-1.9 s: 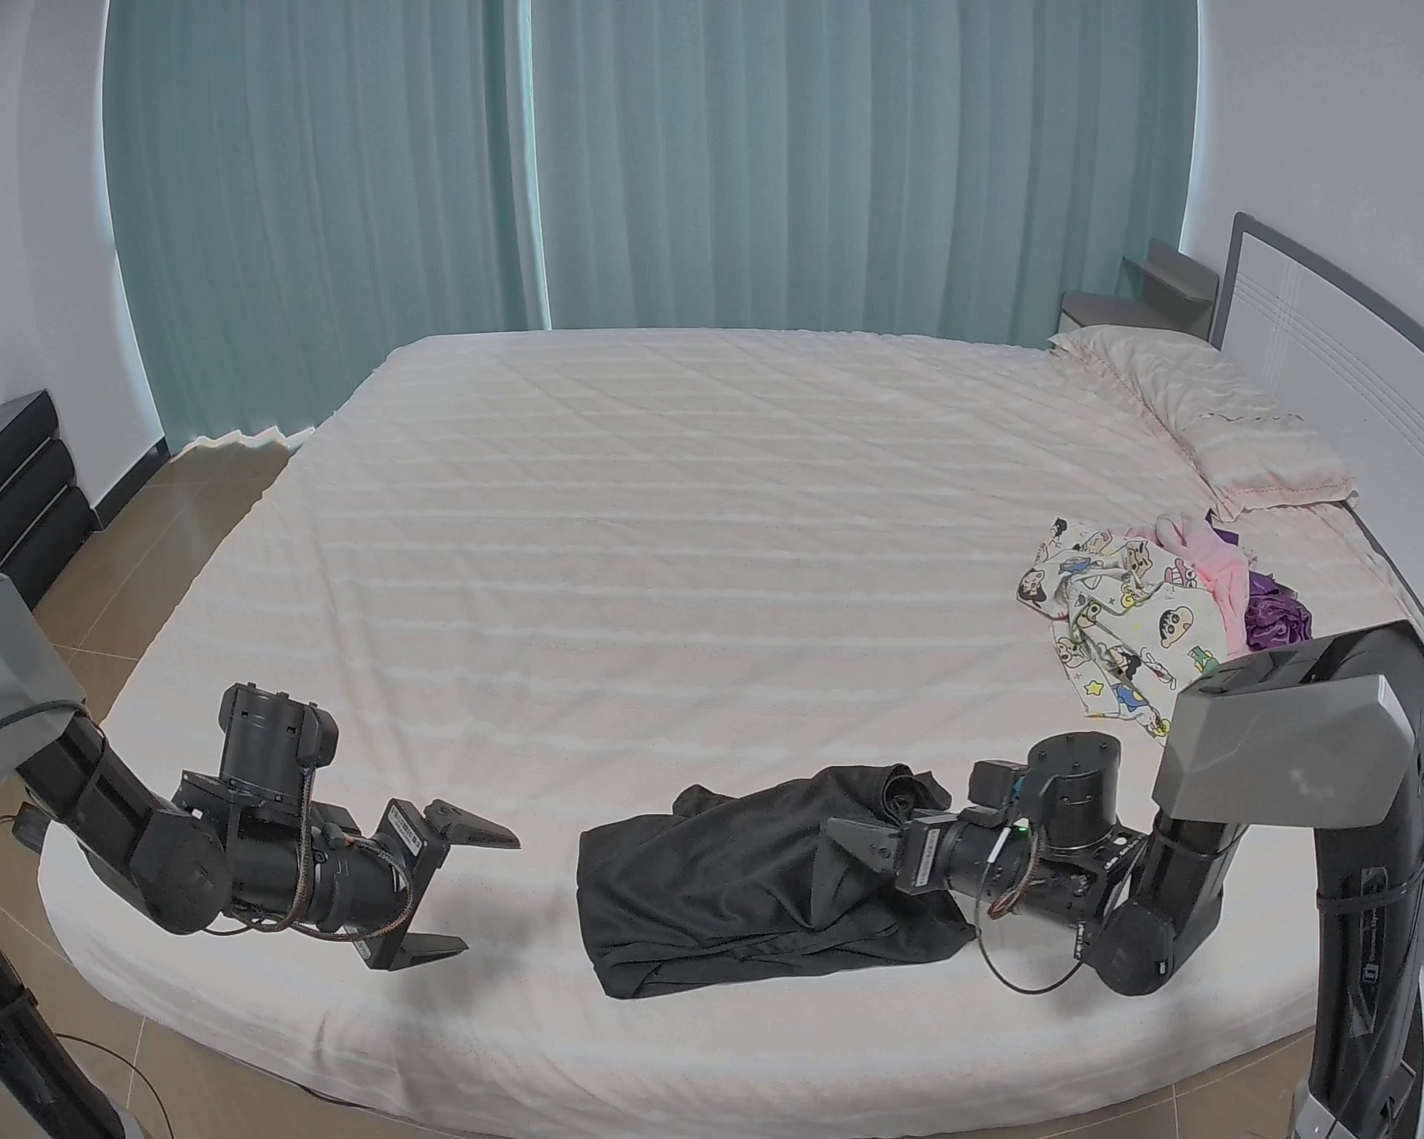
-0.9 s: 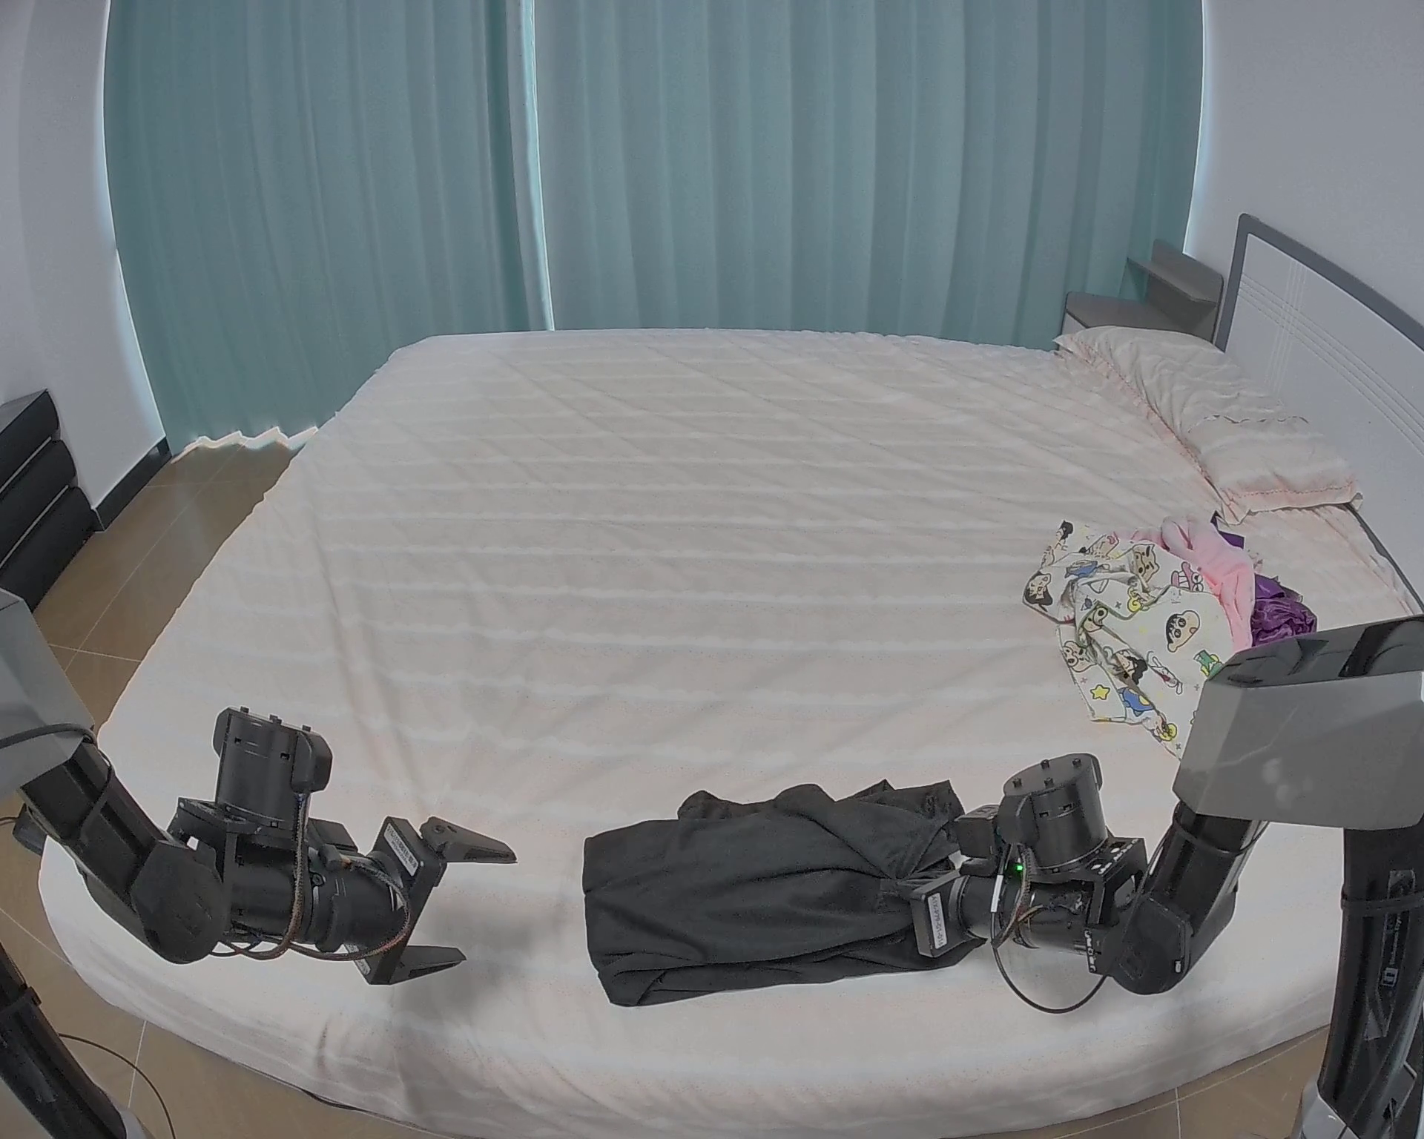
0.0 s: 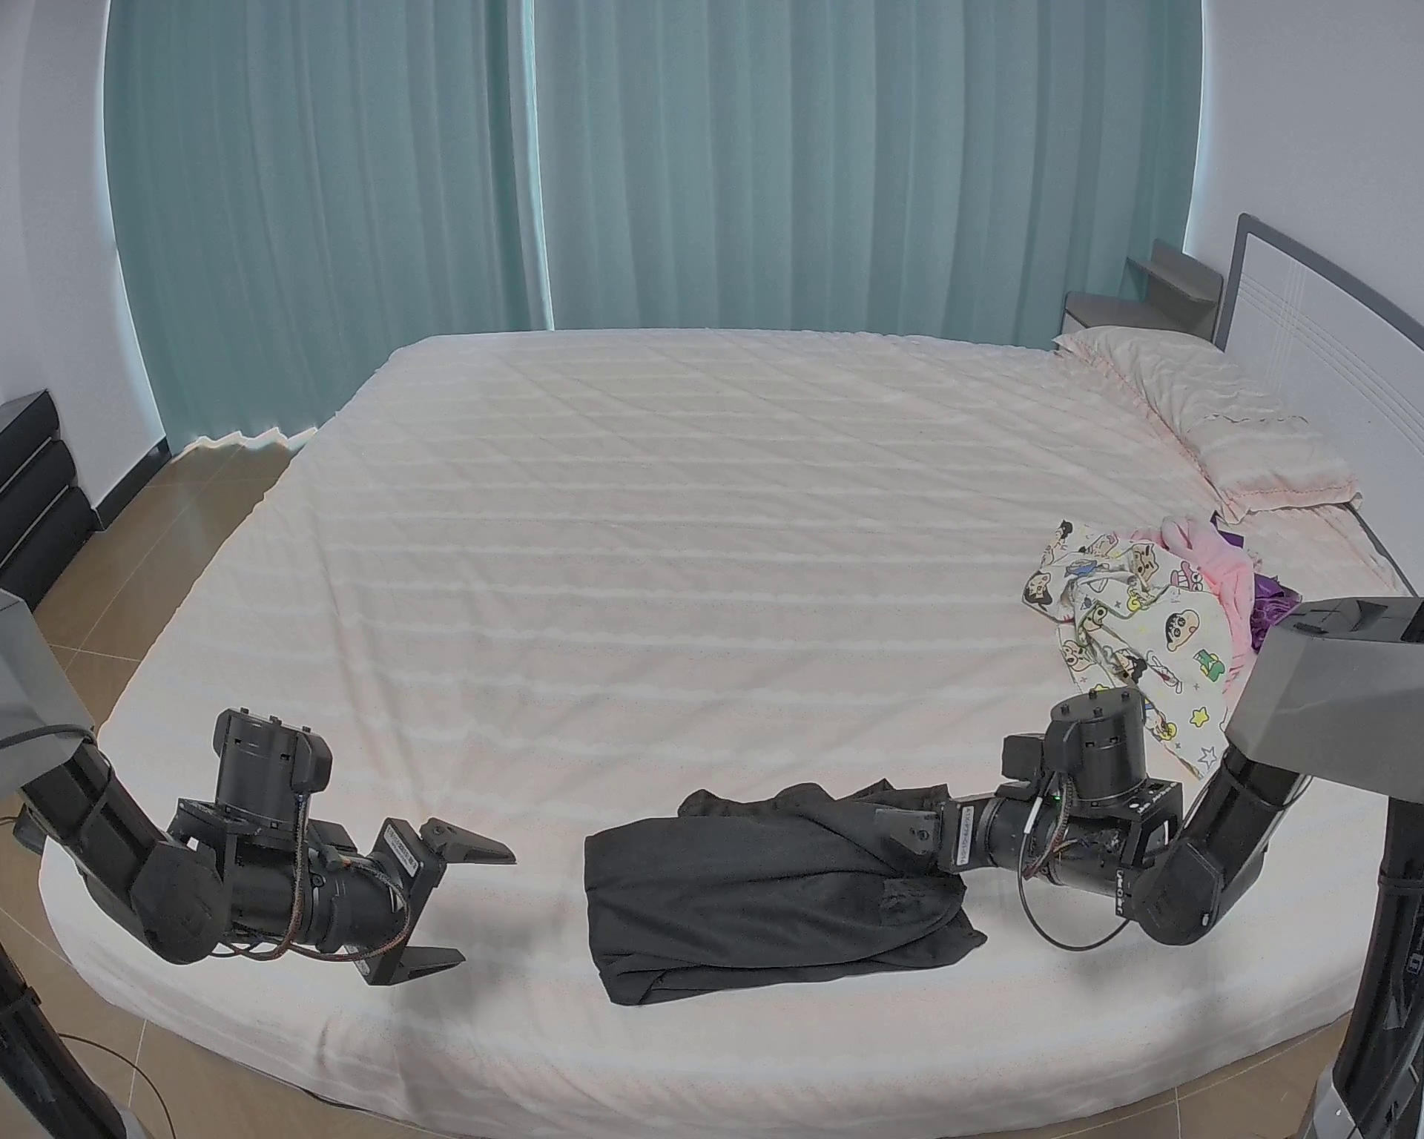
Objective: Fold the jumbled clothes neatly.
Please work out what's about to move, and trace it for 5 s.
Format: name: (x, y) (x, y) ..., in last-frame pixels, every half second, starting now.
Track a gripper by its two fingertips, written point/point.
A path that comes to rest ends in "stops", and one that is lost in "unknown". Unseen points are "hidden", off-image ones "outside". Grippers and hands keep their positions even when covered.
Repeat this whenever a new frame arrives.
robot's right gripper: (883, 812)/(972, 800) (855, 806)/(936, 827) (848, 812)/(931, 832) (823, 798)/(907, 822) (861, 725)/(932, 764) (890, 716)/(954, 760) (857, 788)/(937, 804) (809, 857)/(893, 870) (884, 924)/(974, 920) (895, 867)/(986, 869) (893, 895)/(970, 895)

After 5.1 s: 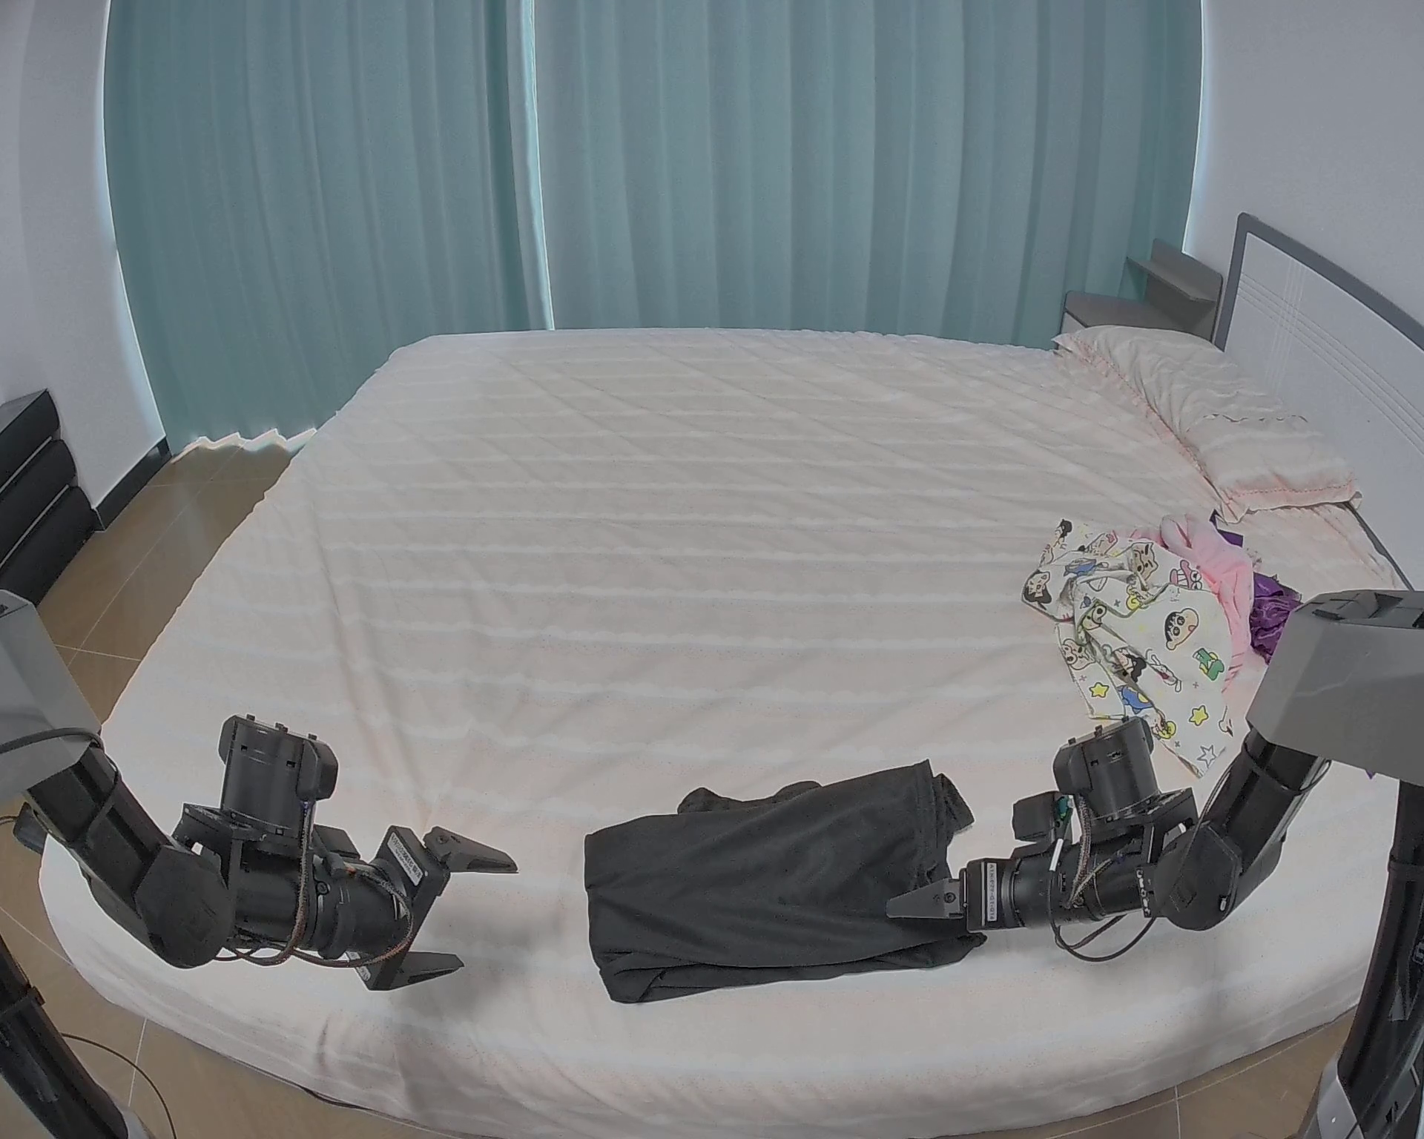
robot's right gripper: (892, 903)/(969, 903) (936, 913)/(942, 913) (960, 924)/(968, 923) (924, 878)/(997, 872) (875, 749)/(937, 783) (871, 750)/(932, 783) (872, 754)/(933, 786) (906, 769)/(912, 772) (925, 741)/(928, 743) (934, 738)/(937, 740) (922, 727)/(979, 766)

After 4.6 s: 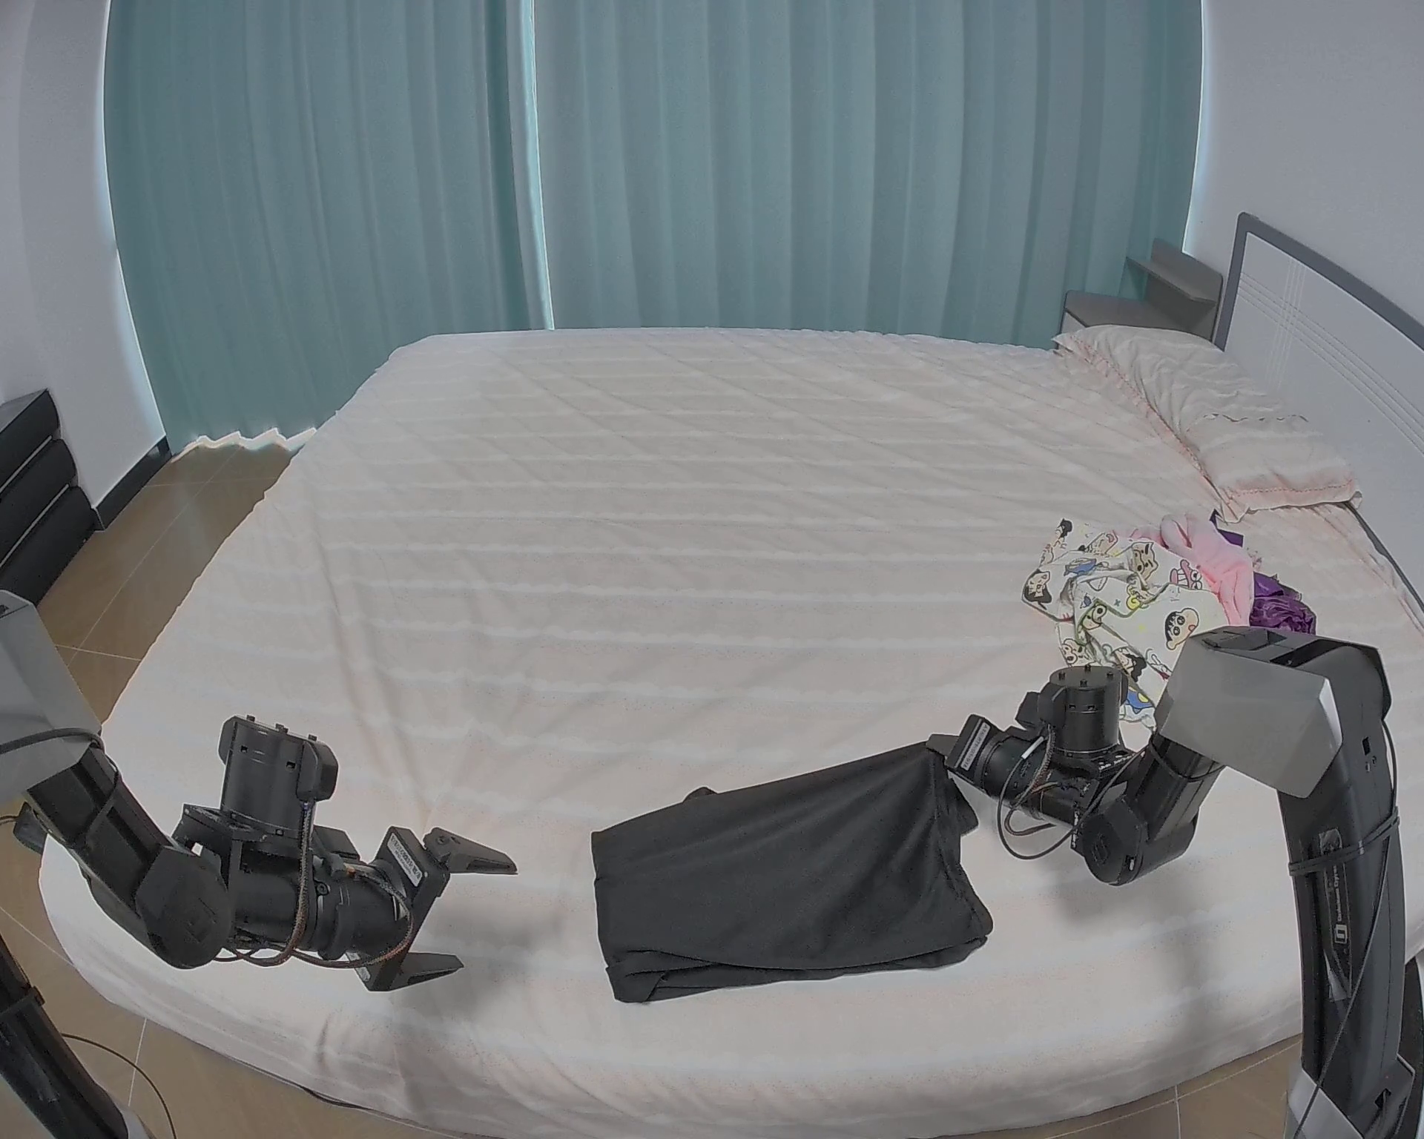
black trousers: (792, 879) (790, 881) (787, 846) (784, 830) (787, 828) (794, 831) (797, 832) (797, 832) (799, 831) (805, 827) (808, 841)
robot's right gripper: (933, 737)/(939, 741) (927, 734)/(985, 772) (904, 804)/(973, 830) (913, 845)/(983, 861) (972, 881)/(976, 881) (980, 901)/(1001, 898) (954, 797)/(1027, 812) (895, 715)/(963, 743) (909, 720)/(934, 731) (934, 702)/(938, 704) (919, 686)/(962, 706)

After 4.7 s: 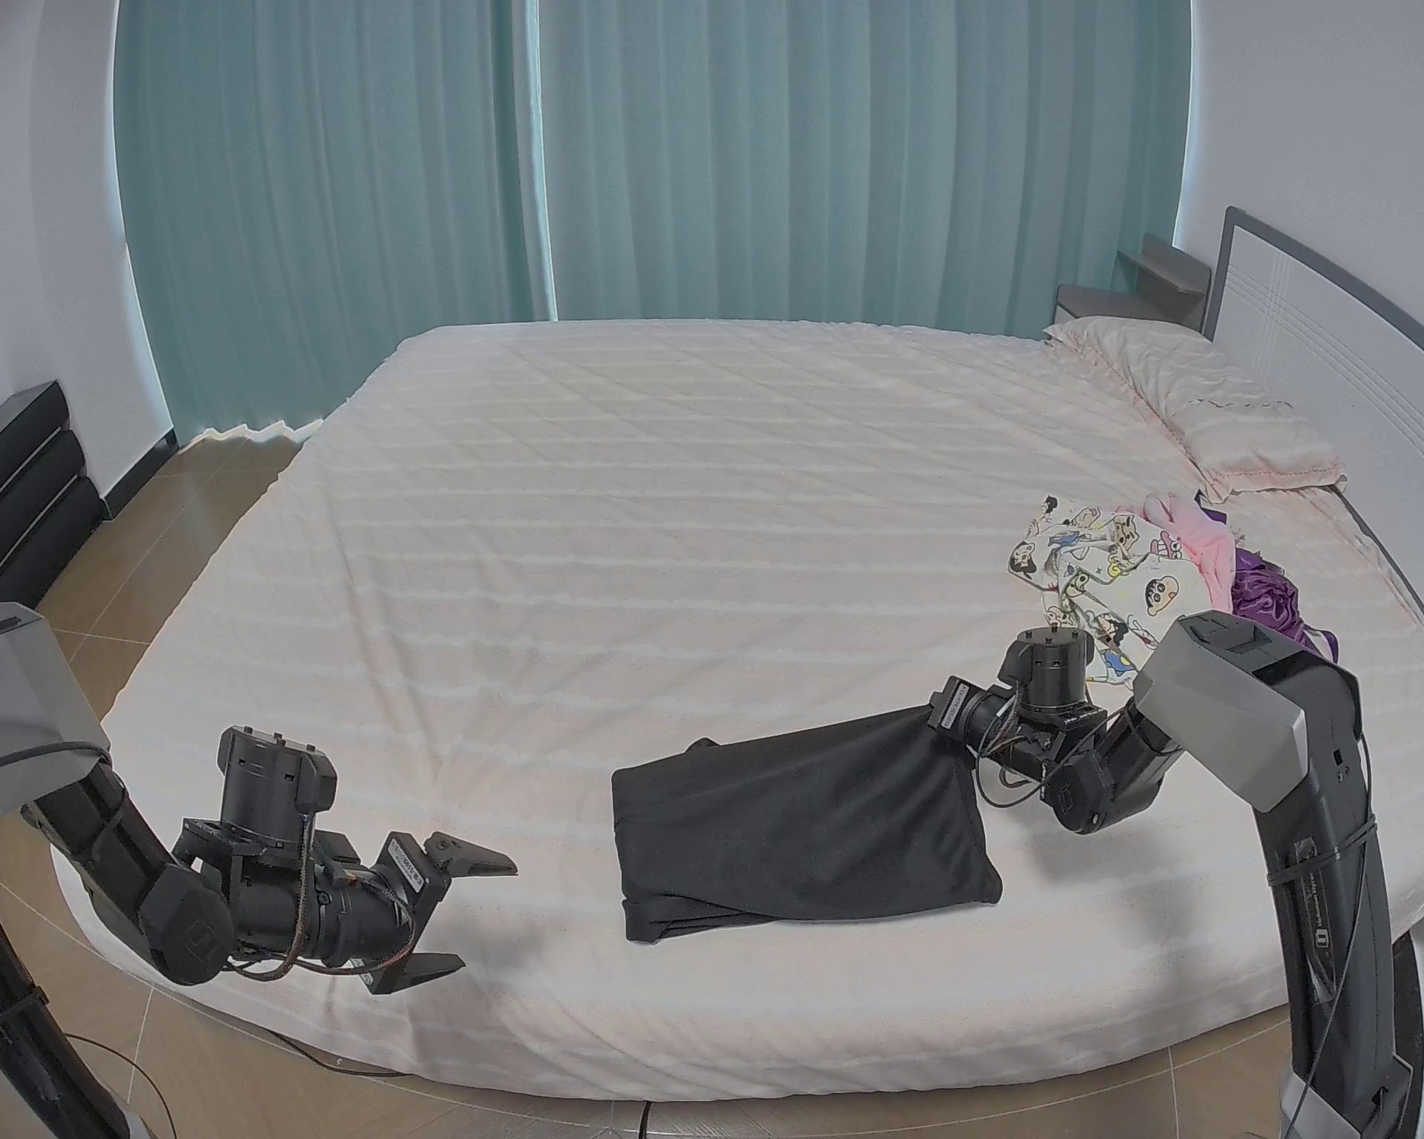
black trousers: (808, 825) (809, 852) (809, 878) (810, 902) (773, 916) (705, 923) (685, 930) stops
robot's left gripper: (460, 960)/(512, 868) (460, 959)/(512, 868) (460, 959)/(512, 868) (460, 959)/(512, 868) (461, 959)/(513, 868) (451, 951)/(507, 863) (444, 937)/(522, 888) (454, 957)/(536, 930) (466, 973)/(550, 947) (502, 944)/(582, 910) (518, 941)/(581, 913)
robot's right gripper: (938, 696)/(942, 698) (917, 678)/(982, 710) (932, 740)/(1002, 772) (936, 749)/(1006, 782) (934, 757)/(1005, 789) (893, 837)/(965, 856) (849, 879)/(923, 884) (818, 913)/(894, 904) (784, 914)/(860, 903) (758, 913)/(833, 900) (758, 912)/(805, 903)

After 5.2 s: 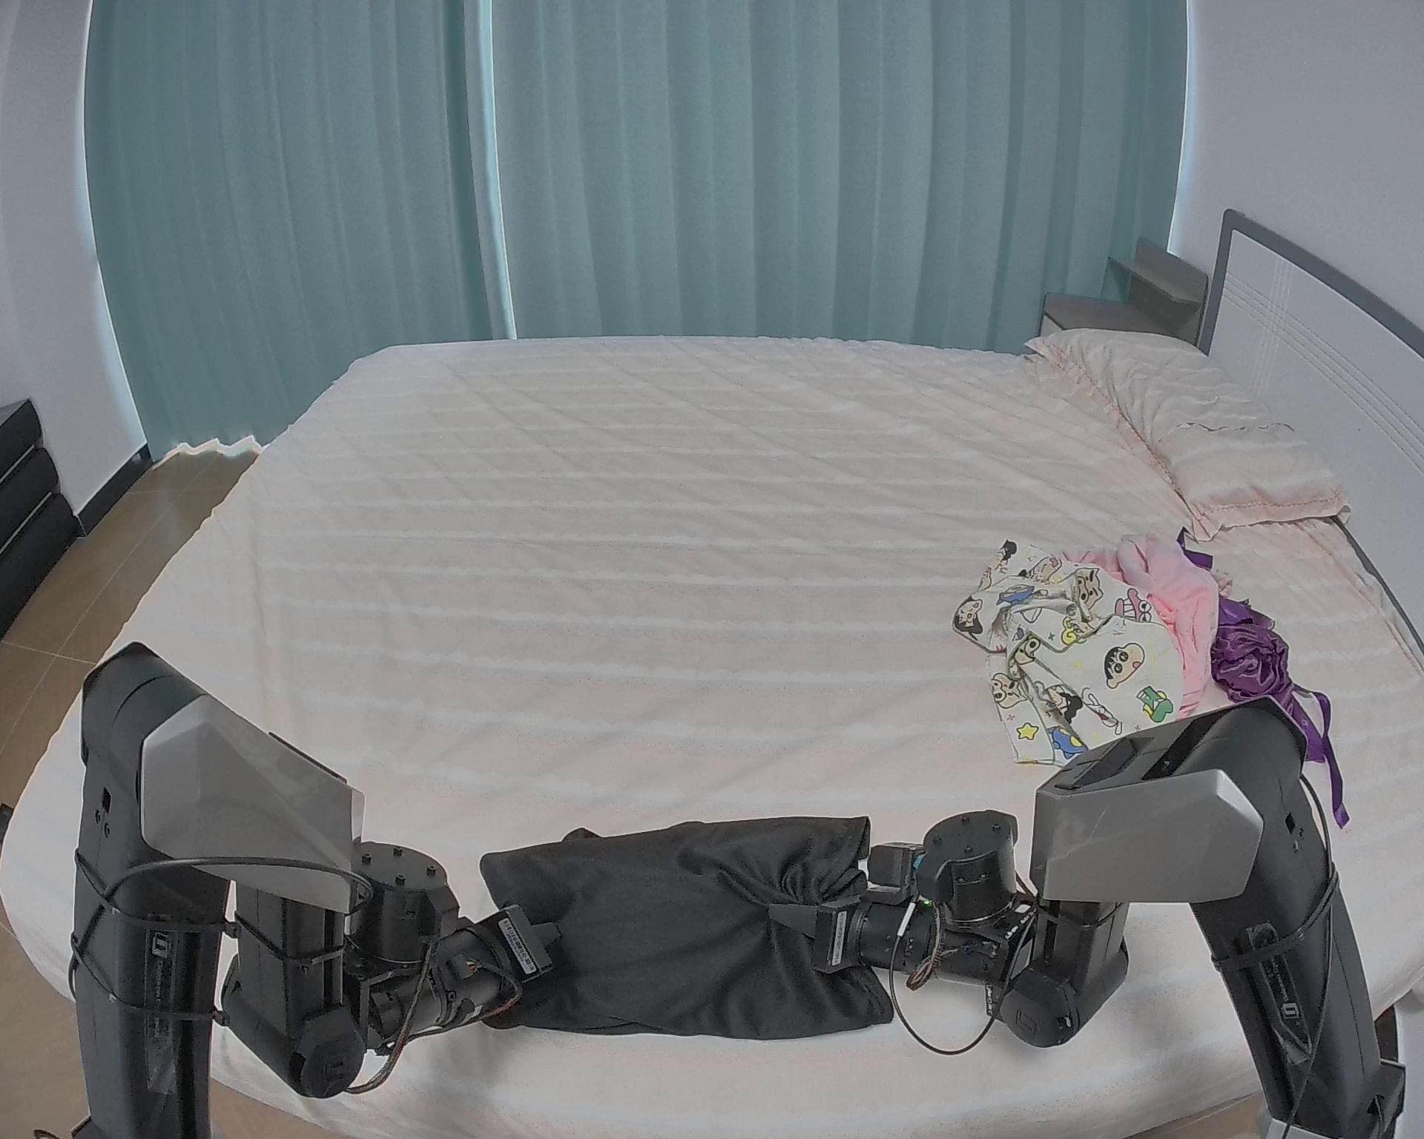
black trousers: (688, 928) (680, 926) (672, 924) (658, 922) (624, 919) (584, 906) (577, 878) (712, 850) (648, 926) (605, 973) (593, 975)
robot's left gripper: (543, 932)/(552, 928) (538, 922)/(544, 918) (542, 913)/(548, 910) (544, 898)/(550, 894) (548, 887)/(554, 882) (548, 872)/(554, 868) (604, 847)/(610, 842) (689, 707)/(696, 699) (569, 859)/(574, 853) (460, 961)/(465, 958) (400, 983)/(406, 979)
robot's right gripper: (777, 904)/(783, 903) (776, 895)/(782, 894) (786, 889)/(792, 888) (788, 887)/(794, 886) (764, 888)/(823, 877) (781, 861)/(850, 854) (807, 829)/(874, 830) (848, 769)/(912, 782) (868, 752)/(930, 769) (865, 758)/(928, 774) (861, 763)/(924, 778)

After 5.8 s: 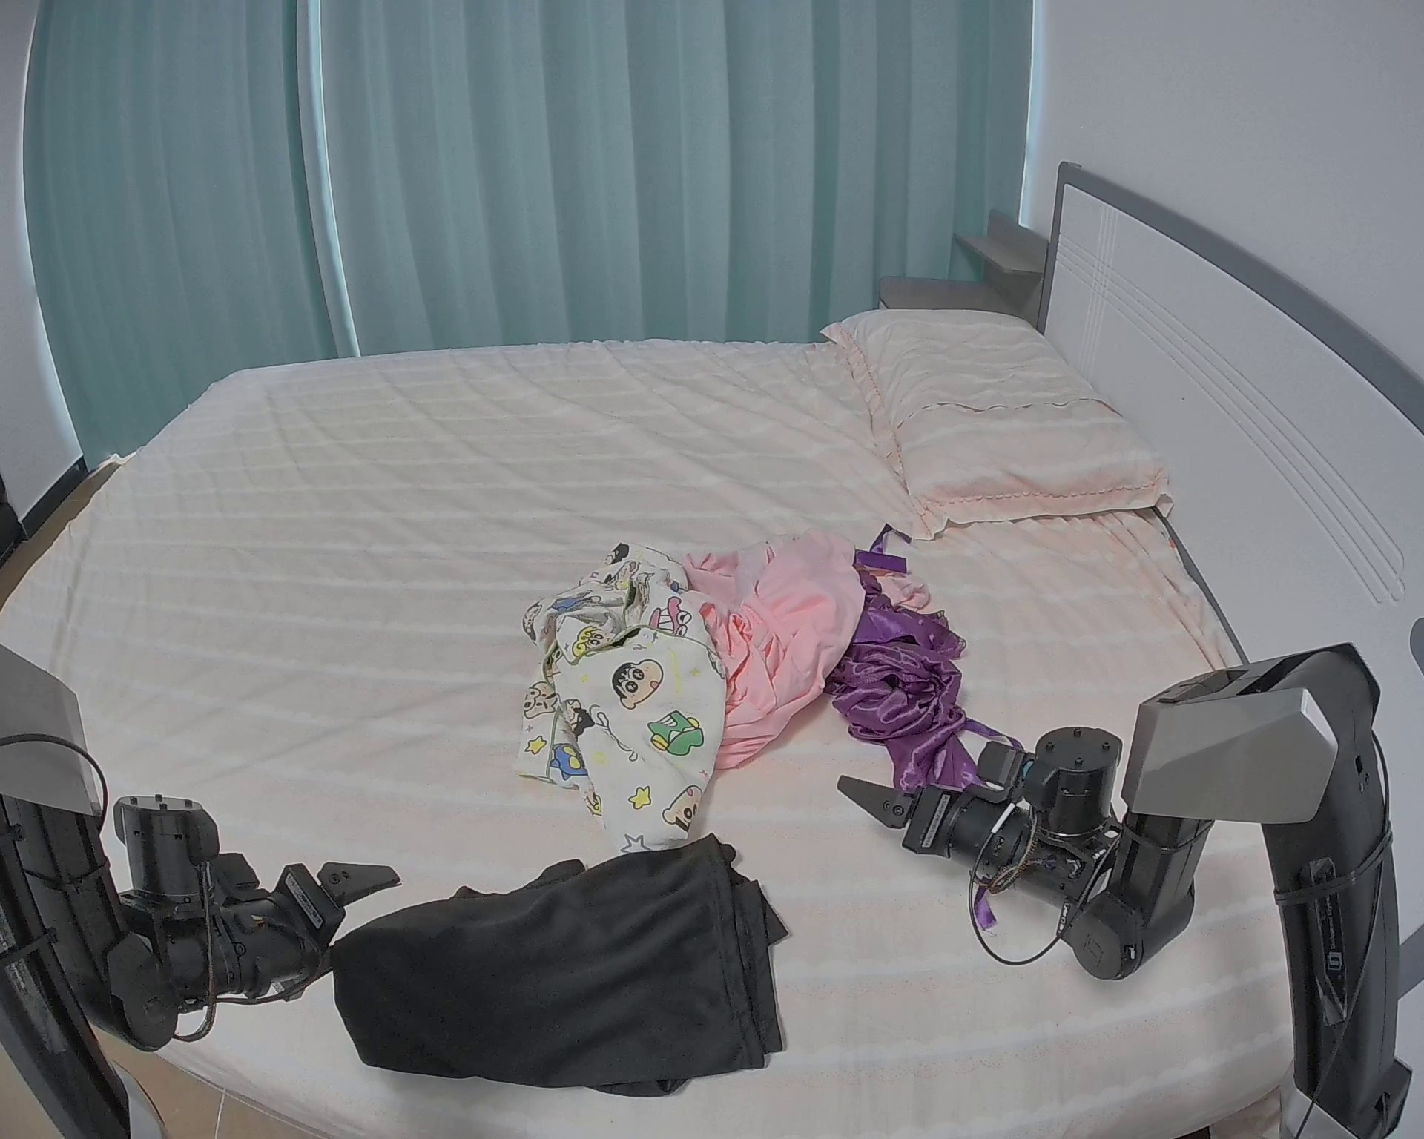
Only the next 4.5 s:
black trousers: (574, 979) (578, 934) (575, 905) (627, 903) (666, 914) (672, 917) (672, 917) (661, 910) stops
robot's left gripper: (351, 947)/(394, 877) (347, 948)/(388, 876) (347, 948)/(386, 874) (331, 941)/(366, 863) (360, 935)/(399, 861) (431, 908)/(492, 848) (467, 895)/(523, 848) (478, 836)/(483, 831) (455, 814)/(486, 781) (426, 873)/(474, 812)
robot's right gripper: (846, 777)/(911, 789) (845, 782)/(910, 794) (843, 786)/(908, 797) (843, 787)/(909, 798) (849, 781)/(914, 794) (849, 781)/(914, 794) (852, 776)/(917, 789) (846, 787)/(911, 799) (824, 866)/(888, 870) (790, 931)/(861, 915)

